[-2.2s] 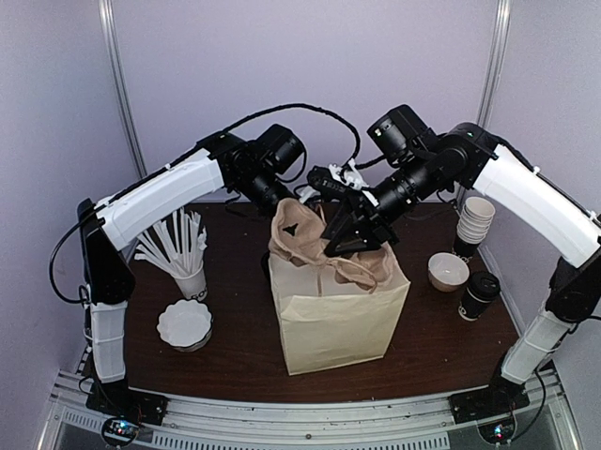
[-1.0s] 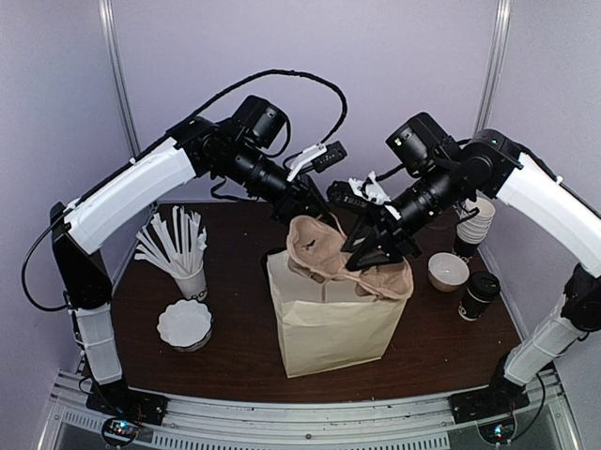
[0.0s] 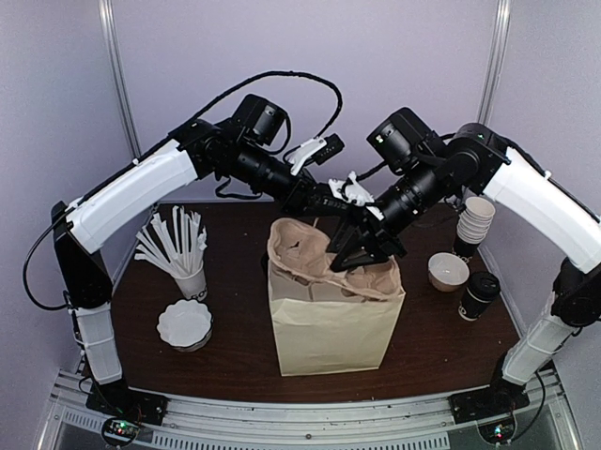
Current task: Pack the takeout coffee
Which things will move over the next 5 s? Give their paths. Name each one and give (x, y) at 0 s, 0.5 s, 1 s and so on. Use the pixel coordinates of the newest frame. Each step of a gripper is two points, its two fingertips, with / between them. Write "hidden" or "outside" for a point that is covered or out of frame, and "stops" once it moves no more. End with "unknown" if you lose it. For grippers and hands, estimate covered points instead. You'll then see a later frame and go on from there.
cream paper bag: (335, 311) (335, 311) (336, 311) (340, 310) (343, 306) (343, 306) (343, 307) (343, 307) (341, 321) (338, 346) (339, 349)
brown pulp cup carrier: (332, 263) (328, 263) (333, 274) (338, 286) (340, 297) hidden hidden hidden hidden hidden hidden
robot's left gripper: (329, 206)/(334, 213) (325, 208)/(332, 217) (312, 194)/(321, 205) (301, 190)/(311, 203) (292, 185)/(303, 201) (271, 184)/(284, 201) (270, 187)/(283, 205) (269, 188)/(282, 205) (269, 190)/(281, 208) (284, 217)/(289, 234) (301, 236)/(306, 246)
robot's right gripper: (334, 267)/(330, 254) (326, 267)/(324, 255) (334, 280)/(332, 268) (339, 292)/(337, 282) (340, 299)/(338, 288) (338, 313)/(336, 302) (338, 337)/(336, 325) (337, 341)/(334, 322) (336, 330)/(332, 308) (341, 323)/(336, 300) (349, 323)/(343, 299)

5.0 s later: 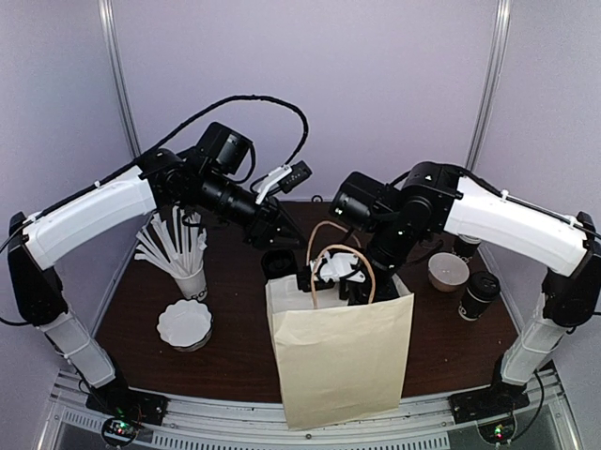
cream paper bag: (339, 349) (339, 343) (337, 326) (333, 302) (335, 299) (340, 284) (347, 279) (329, 278) (329, 278) (328, 255) (324, 236)
robot's left gripper: (301, 236)/(306, 246) (325, 229)/(326, 230) (336, 209)/(336, 209) (331, 198)/(336, 204) (333, 201)/(338, 208) (342, 180)/(342, 180) (337, 167)/(340, 170) (308, 160)/(322, 180) (320, 188)/(329, 208) (342, 184)/(342, 184) (339, 133)/(339, 133)
robot's right gripper: (349, 323)/(343, 299) (358, 322)/(351, 298) (369, 280)/(363, 253) (392, 245)/(387, 216) (363, 285)/(351, 256) (341, 229)/(341, 229) (359, 231)/(358, 221) (389, 244)/(382, 195) (354, 249)/(351, 218) (335, 203)/(335, 203) (355, 167)/(355, 167)

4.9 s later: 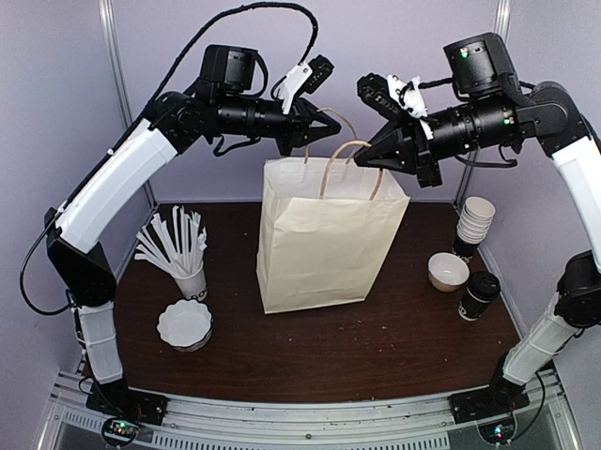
cream paper bag: (327, 233) (318, 242) (309, 251) (299, 263) (313, 263) (329, 274) (320, 273) stops
brown pulp cup carrier: hidden hidden (300, 273) (292, 281) (307, 288) hidden hidden hidden hidden hidden hidden
robot's left gripper: (339, 130)/(339, 130) (335, 162)/(340, 170) (309, 157)/(325, 180) (309, 174)/(322, 195) (317, 164)/(327, 180) (326, 160)/(341, 178) (305, 179)/(327, 198) (293, 185)/(311, 208) (253, 192)/(269, 213) (208, 197)/(229, 216) (229, 186)/(254, 207)
robot's right gripper: (357, 160)/(357, 160) (349, 197)/(349, 189) (377, 204)/(379, 162) (365, 236)/(363, 198) (349, 214)/(352, 183) (381, 208)/(382, 172) (366, 222)/(370, 191) (359, 226)/(363, 196) (366, 238)/(365, 212) (411, 222)/(419, 204) (487, 248)/(510, 230)

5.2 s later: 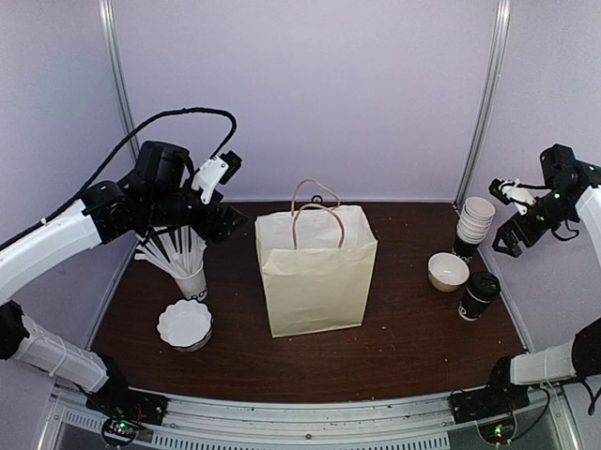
black lidded coffee cup: (479, 295) (479, 295) (479, 295) (479, 295) (479, 295) (477, 295) (479, 295) (479, 295) (480, 293) (476, 275) (468, 250)
robot's left gripper: (221, 198)/(246, 219) (214, 183)/(240, 203) (212, 182)/(238, 202) (214, 183)/(239, 203) (214, 183)/(240, 203) (214, 183)/(240, 203) (214, 183)/(240, 203) (214, 183)/(240, 203) (216, 184)/(242, 204) (257, 156)/(272, 177) (291, 181)/(302, 197)
robot's right gripper: (495, 247)/(517, 226) (488, 284)/(497, 265) (488, 289)/(496, 271) (479, 288)/(487, 268) (482, 292)/(489, 271) (481, 286)/(490, 265) (480, 289)/(489, 267) (481, 293)/(489, 273) (482, 291)/(489, 274) (490, 270)/(500, 248) (483, 257)/(492, 235)

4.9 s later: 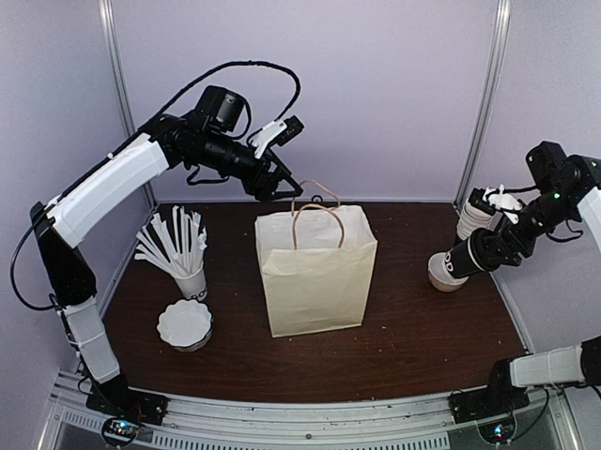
cream paper bag: (316, 271) (316, 271) (316, 271) (316, 272) (316, 275) (322, 287) (331, 304) (339, 318) (345, 333) (349, 341) (348, 338)
brown pulp cup carrier: hidden hidden hidden hidden hidden hidden (320, 317) (327, 321) (333, 325) stops
black lidded coffee cup: (470, 255) (442, 222) (401, 205) (366, 211) (339, 231) (346, 270) (365, 295) (380, 308) (389, 316) (388, 318) (385, 314)
robot's left gripper: (289, 177)/(301, 193) (293, 193)/(300, 204) (296, 202)/(303, 213) (298, 208)/(303, 216) (301, 211)/(303, 216) (295, 204)/(302, 221) (288, 222)/(293, 239) (298, 236)/(307, 257) (343, 269)/(353, 301) (351, 271)/(361, 303) (366, 289)/(374, 320)
robot's right gripper: (484, 259)/(493, 237) (464, 229)/(471, 203) (427, 205)/(429, 176) (387, 227)/(387, 193) (353, 244)/(351, 210) (373, 285)/(363, 245) (392, 294)/(382, 256) (407, 311)/(393, 272) (419, 326)/(405, 288) (418, 324)/(405, 285) (413, 319)/(401, 279)

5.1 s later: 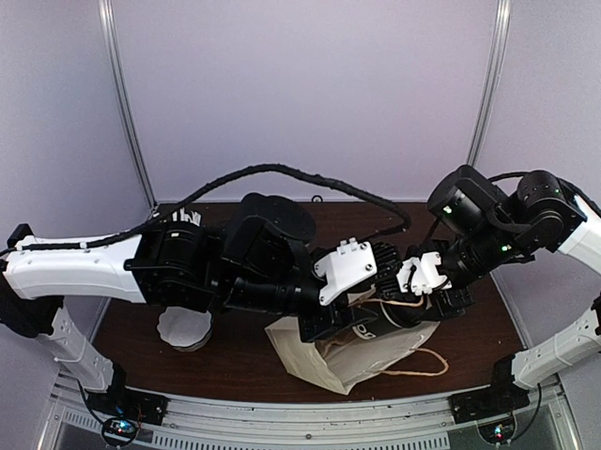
cream paper bag: (348, 337) (347, 335) (349, 336) (348, 327) (345, 321) (343, 320) (341, 320) (341, 320) (342, 320) (345, 321) (349, 328)
black lidded coffee cup: (384, 314) (393, 323) (402, 331) (395, 324) (381, 324) (371, 321) (366, 317) (365, 319) (367, 323) (373, 324) (374, 329)
robot's left gripper: (368, 289)/(375, 316) (372, 283)/(372, 283) (368, 269)/(368, 269) (366, 262)/(366, 262) (354, 255)/(354, 255) (340, 245)/(358, 265) (309, 243)/(334, 278) (250, 306)/(269, 343) (258, 283)/(281, 311) (255, 273)/(278, 300) (238, 246)/(263, 265)
robot's right gripper: (413, 319)/(401, 279) (426, 331)/(410, 292) (439, 345)/(419, 307) (422, 329)/(407, 291) (410, 334)/(393, 297) (394, 327)/(378, 290) (392, 327)/(377, 289) (388, 329)/(374, 292) (390, 336)/(375, 299) (395, 334)/(379, 299) (396, 339)/(378, 306)

